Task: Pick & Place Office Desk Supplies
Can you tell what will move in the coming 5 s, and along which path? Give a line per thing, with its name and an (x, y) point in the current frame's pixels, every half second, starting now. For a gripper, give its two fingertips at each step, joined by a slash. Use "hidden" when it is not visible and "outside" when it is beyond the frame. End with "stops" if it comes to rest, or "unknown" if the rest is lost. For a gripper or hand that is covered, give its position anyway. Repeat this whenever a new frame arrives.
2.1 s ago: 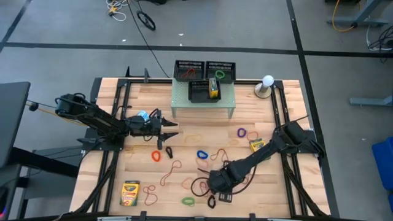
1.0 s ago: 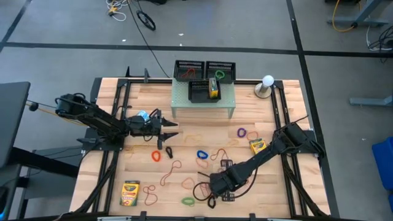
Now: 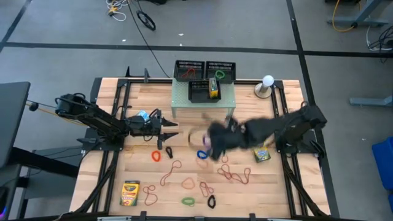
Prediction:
purple hair tie: (207, 141) (214, 100) (220, 67) (219, 70) stops
robot's left gripper: (178, 125)/(178, 133) (178, 125)/(178, 133) (178, 125)/(178, 133) (178, 125)/(178, 133) (178, 125)/(178, 133) (178, 125)/(178, 133) (178, 125)/(178, 133) (178, 122)/(179, 130) (180, 120)/(180, 126) (187, 116)/(186, 121) (188, 124)/(188, 128)
robot's right gripper: (209, 136)/(210, 134) (223, 60)/(224, 60) (223, 66)/(224, 65) (221, 69)/(224, 67) (226, 66)/(229, 64) (227, 104)/(227, 104) (228, 124)/(228, 124) (231, 123)/(231, 122) stops

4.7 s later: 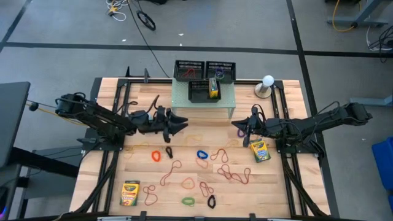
robot's left gripper: (188, 119)/(188, 123) (188, 127)/(188, 130) (188, 127)/(188, 130) (185, 143)/(185, 144) (180, 144)/(180, 145) (180, 145)/(180, 145) (177, 143)/(178, 149) (178, 136)/(180, 144) (183, 137)/(185, 145) (188, 130)/(191, 138) (187, 136)/(187, 138)

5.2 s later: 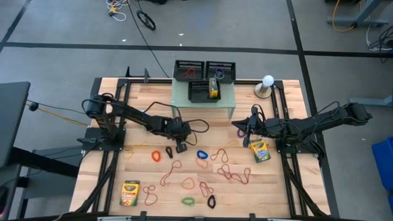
yellow rubber band: (193, 139) (189, 139) (181, 129) (179, 113) (184, 96) (188, 79) (190, 74) stops
robot's left gripper: (186, 138)/(186, 138) (185, 141)/(185, 141) (179, 135)/(179, 135) (173, 102)/(173, 102) (180, 69)/(180, 69) (185, 64)/(185, 65) (182, 59)/(185, 65) (181, 58)/(183, 62) (179, 76)/(180, 79) (177, 115)/(177, 116) (175, 121)/(175, 122)

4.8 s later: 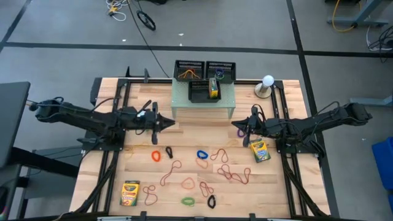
blue hair tie: (202, 154) (202, 154) (202, 154) (202, 154) (202, 154) (202, 154) hidden hidden (208, 118) (218, 81) (228, 44)
robot's right gripper: (231, 123)/(231, 122) (230, 122)/(230, 122) (222, 131)/(223, 130) (210, 150)/(211, 149) (204, 153)/(206, 148) (204, 154)/(205, 152) (203, 156)/(204, 155) (202, 145)/(202, 144) (215, 116)/(215, 115) (221, 75)/(222, 74) (231, 43)/(232, 43)

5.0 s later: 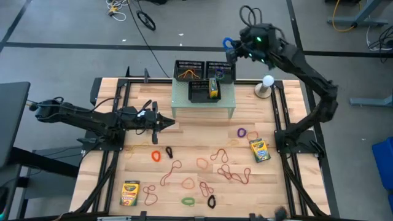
blue hair tie: (228, 44) (214, 64) (215, 69) (216, 71) (218, 73) stops
robot's left gripper: (175, 121)/(175, 122) (175, 121)/(175, 122) (175, 121)/(175, 122) (175, 121)/(175, 122) (175, 121)/(175, 122) (175, 121)/(175, 122) (175, 119)/(175, 120) (177, 122)/(177, 123) (179, 130)/(179, 131) (180, 129)/(180, 129) (162, 150)/(162, 155)
robot's right gripper: (231, 43)/(232, 43) (218, 63)/(218, 63) (217, 67)/(218, 67) (219, 70)/(220, 69) (222, 64)/(225, 62) (245, 88)/(246, 88) (228, 115)/(228, 115) (227, 124)/(227, 124) (228, 119)/(228, 119) (232, 111)/(233, 111) (232, 131)/(232, 131)

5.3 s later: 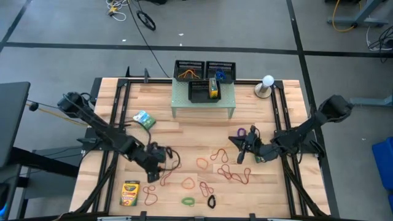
red rubber band: (171, 173) (171, 173) (171, 172) (174, 156) (179, 106) (186, 74) (191, 70) (194, 74) stops
robot's left gripper: (165, 163)/(165, 171) (170, 169)/(171, 176) (170, 167)/(171, 173) (171, 159)/(171, 159) (180, 103)/(180, 103) (188, 60)/(188, 60) (190, 65)/(191, 66) (180, 72)/(182, 76) (174, 109)/(174, 110) (169, 134)/(169, 134) (179, 151)/(179, 151)
robot's right gripper: (228, 138)/(228, 137) (227, 137)/(227, 137) (226, 127)/(226, 127) (225, 117)/(225, 117) (226, 111)/(226, 111) (226, 112)/(226, 112) (225, 114)/(225, 114) (225, 114)/(225, 114) (225, 113)/(225, 113) (221, 120)/(221, 120) (223, 130)/(223, 130)

